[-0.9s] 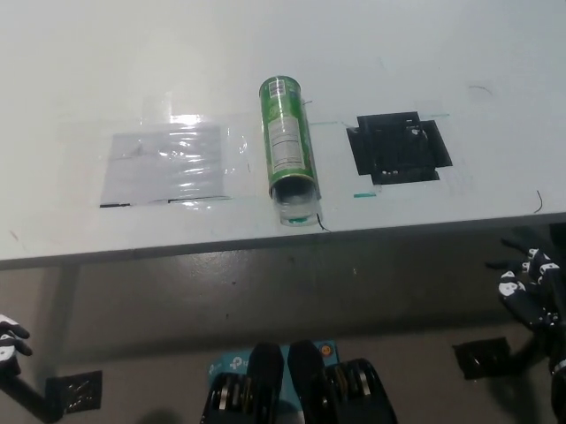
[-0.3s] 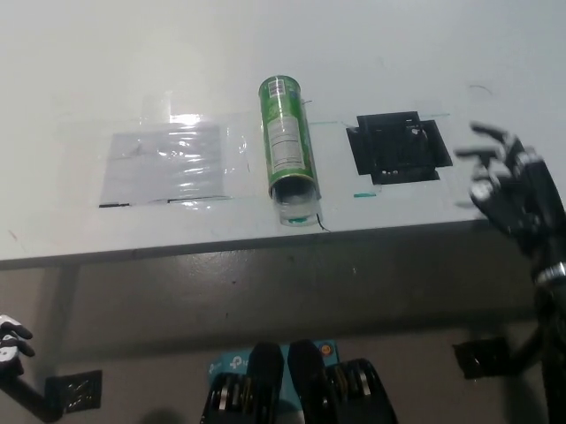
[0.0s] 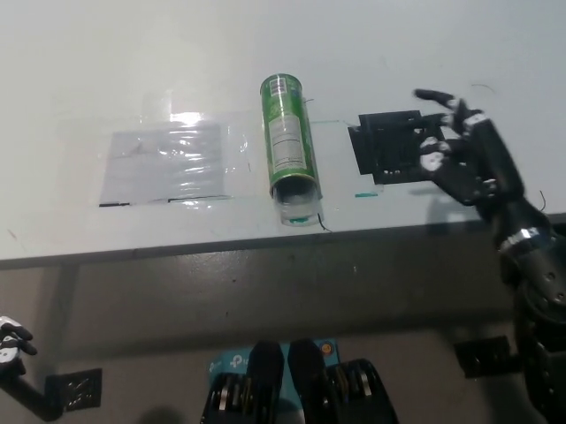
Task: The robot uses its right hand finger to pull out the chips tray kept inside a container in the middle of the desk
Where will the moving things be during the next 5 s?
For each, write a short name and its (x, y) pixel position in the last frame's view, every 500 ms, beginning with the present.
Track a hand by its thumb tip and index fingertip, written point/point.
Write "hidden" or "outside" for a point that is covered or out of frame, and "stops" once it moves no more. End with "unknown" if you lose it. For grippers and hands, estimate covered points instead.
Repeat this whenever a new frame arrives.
clear plastic chips tray: (291, 163) (291, 163) (291, 163) (291, 163) (290, 168) (290, 172) (292, 174) (291, 184) (290, 192) (291, 213) (293, 225)
left robot hand: (15, 339)/(33, 337) (15, 339)/(33, 337) (16, 339)/(34, 338) (14, 337)/(32, 337) (9, 334)/(26, 331) (5, 330)/(22, 326) (6, 326)/(24, 323) stops
right robot hand: (430, 135)/(414, 92) (360, 171)/(337, 148) (317, 148)/(293, 122) (322, 159)/(295, 140) (305, 188)/(287, 171) (301, 210)/(286, 195) (324, 225)/(297, 211) (316, 244)/(285, 228) (316, 254)/(282, 239) (318, 280)/(284, 263) (320, 295)/(289, 270)

